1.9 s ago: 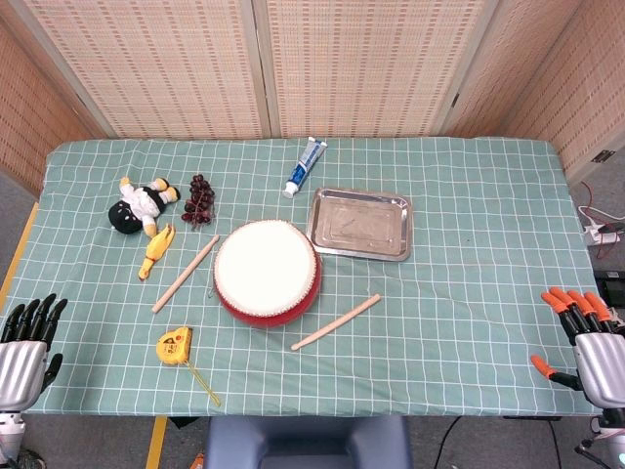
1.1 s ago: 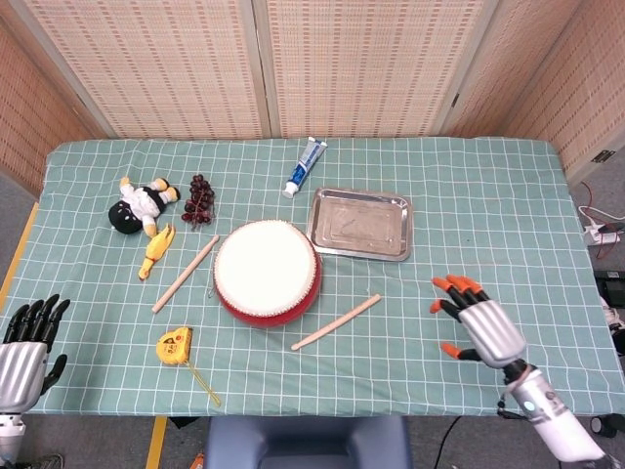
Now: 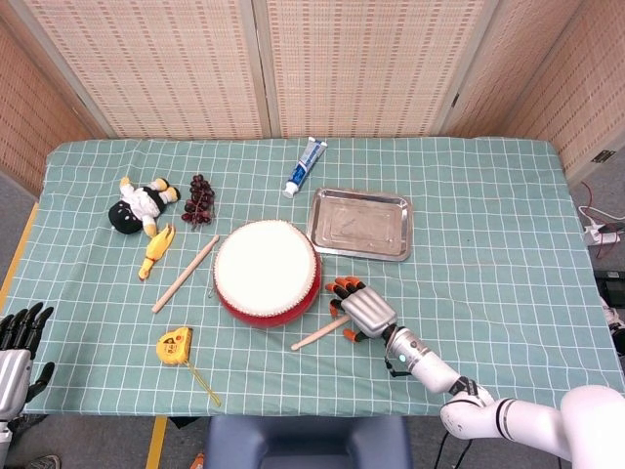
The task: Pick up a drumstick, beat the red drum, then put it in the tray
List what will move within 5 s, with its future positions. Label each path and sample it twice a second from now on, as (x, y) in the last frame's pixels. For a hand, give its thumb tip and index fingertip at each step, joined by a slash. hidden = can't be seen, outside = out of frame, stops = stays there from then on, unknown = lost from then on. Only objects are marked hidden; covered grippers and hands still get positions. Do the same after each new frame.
wooden drumstick: (336, 322) (338, 324) (346, 307) (389, 279) (402, 270) (411, 272) (411, 281) (387, 284) (363, 281) (347, 281) (344, 284)
right robot hand: (344, 331)/(334, 317) (340, 327)/(336, 321) (349, 312)/(346, 302) (388, 287)/(379, 275) (401, 278)/(387, 271) (398, 281)/(383, 277) (388, 285)/(377, 280) (361, 292)/(356, 287) (336, 296)/(337, 291) (321, 303)/(326, 299) (319, 311)/(334, 308)

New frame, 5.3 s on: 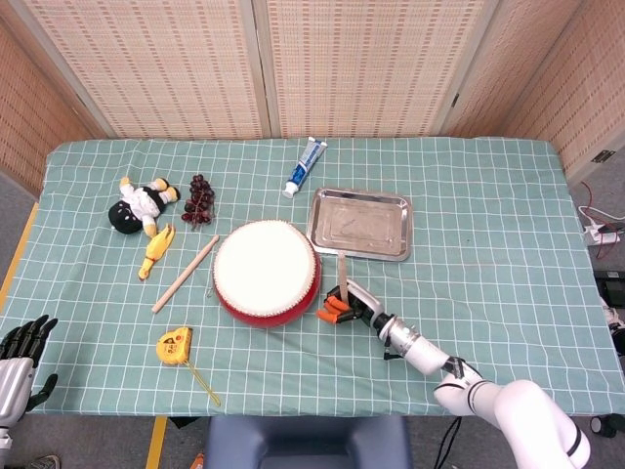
wooden drumstick: (343, 284) (357, 282) (373, 270) (351, 243) (335, 240) (327, 237) (321, 231) (323, 229) (331, 234) (326, 226) (328, 232)
right robot hand: (317, 312)/(347, 309) (331, 302)/(360, 306) (359, 277)/(384, 285) (362, 247)/(373, 253) (345, 240)/(353, 246) (338, 237)/(345, 245) (333, 234)/(342, 243) (332, 233)/(343, 240) stops

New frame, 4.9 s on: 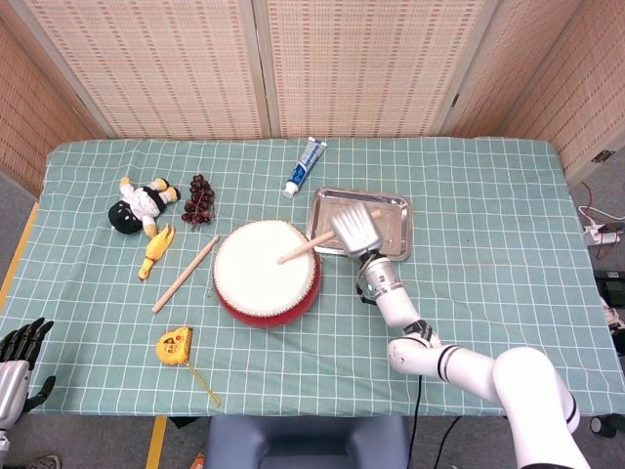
wooden drumstick: (329, 236) (324, 224) (326, 235) (325, 224) (326, 234) (324, 230) (323, 236) (323, 228) (332, 222) (365, 224) (357, 231)
right robot hand: (339, 235)/(347, 239) (328, 228)/(342, 234) (335, 235)/(344, 240) (330, 228)/(342, 234) (335, 235)/(344, 240) (331, 232)/(342, 238) (332, 237)/(341, 242) (330, 232)/(342, 238) (341, 227)/(351, 233) (369, 232)/(379, 238) (363, 237)/(368, 227)

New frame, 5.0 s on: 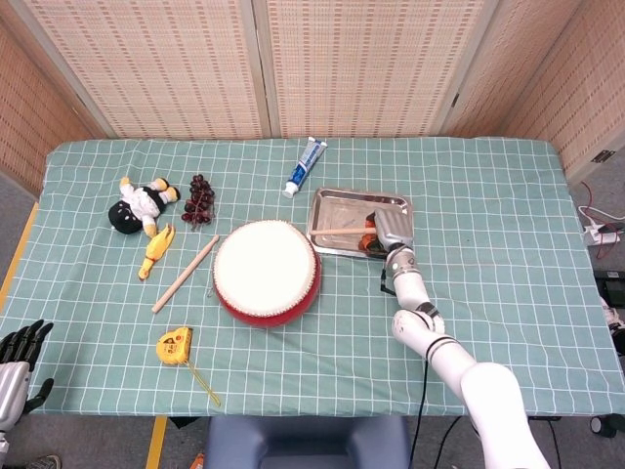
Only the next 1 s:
left robot hand: (51, 379)/(53, 323) (53, 376)/(54, 320) (59, 367)/(59, 312)
right robot hand: (363, 237)/(368, 227) (365, 231)/(365, 209) (416, 243)/(411, 221)

